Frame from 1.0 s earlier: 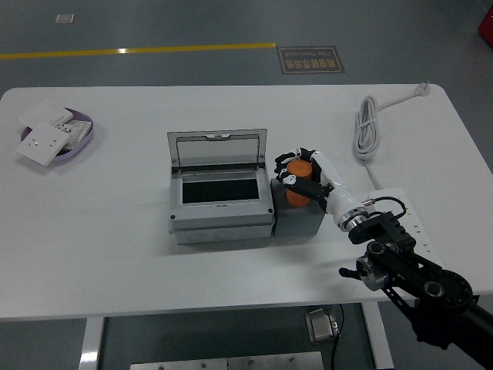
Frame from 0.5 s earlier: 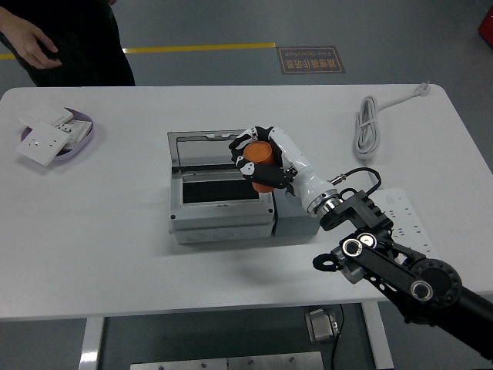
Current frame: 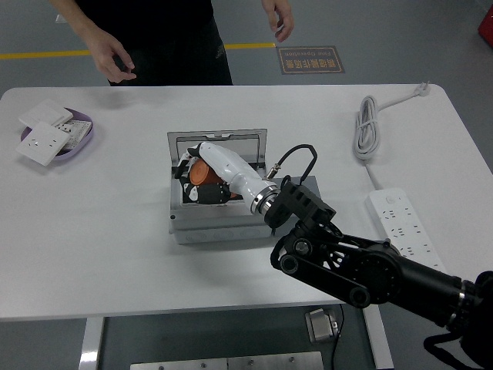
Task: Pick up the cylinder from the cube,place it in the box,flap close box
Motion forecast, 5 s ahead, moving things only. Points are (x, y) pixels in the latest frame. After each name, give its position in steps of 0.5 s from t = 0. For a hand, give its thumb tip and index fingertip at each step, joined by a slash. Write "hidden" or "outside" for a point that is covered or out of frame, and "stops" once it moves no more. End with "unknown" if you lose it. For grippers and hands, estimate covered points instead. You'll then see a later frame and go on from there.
orange cylinder: (213, 179) (216, 187) (225, 190) (242, 193) (249, 193) (249, 193) (249, 193) (248, 193) (245, 193) (239, 193) (229, 195)
transparent hinged box lid: (218, 150) (218, 150) (218, 150) (218, 150) (218, 150) (218, 156) (220, 176) (222, 187) stops
white and black robot hand: (187, 190)/(177, 176) (195, 197)/(186, 180) (193, 200)/(186, 177) (185, 192)/(184, 166) (179, 144)/(186, 127) (193, 126)/(201, 116) (200, 164)/(207, 149) (212, 183)/(219, 169) (265, 155)/(267, 146) (361, 127)/(353, 119) (422, 106)/(412, 102)
human hand on the left: (132, 68)/(135, 76) (179, 101)/(171, 115) (187, 125)/(170, 153) (190, 134)/(170, 169) (190, 134)/(170, 169) (190, 138)/(170, 170) (190, 144)/(171, 175) (151, 102)/(142, 131) (95, 32)/(98, 57) outside outside
human hand on the right: (274, 31)/(280, 40) (249, 128)/(273, 156) (249, 131)/(270, 163) (250, 133)/(269, 166) (250, 133)/(269, 167) (250, 135)/(270, 166) (250, 136)/(274, 162) (223, 120)/(245, 135) (186, 83)/(196, 93) outside outside

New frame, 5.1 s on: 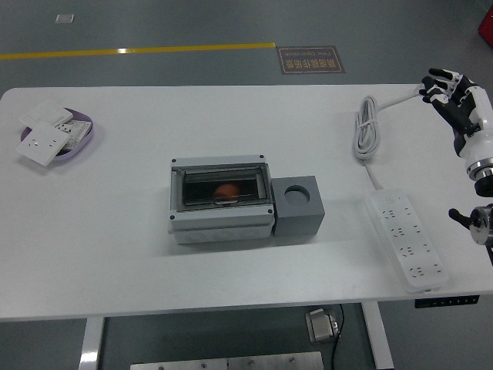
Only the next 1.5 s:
white and black robot hand: (433, 103)/(423, 99) (449, 94)/(441, 90) (435, 93)/(427, 89) (431, 92)/(423, 88)

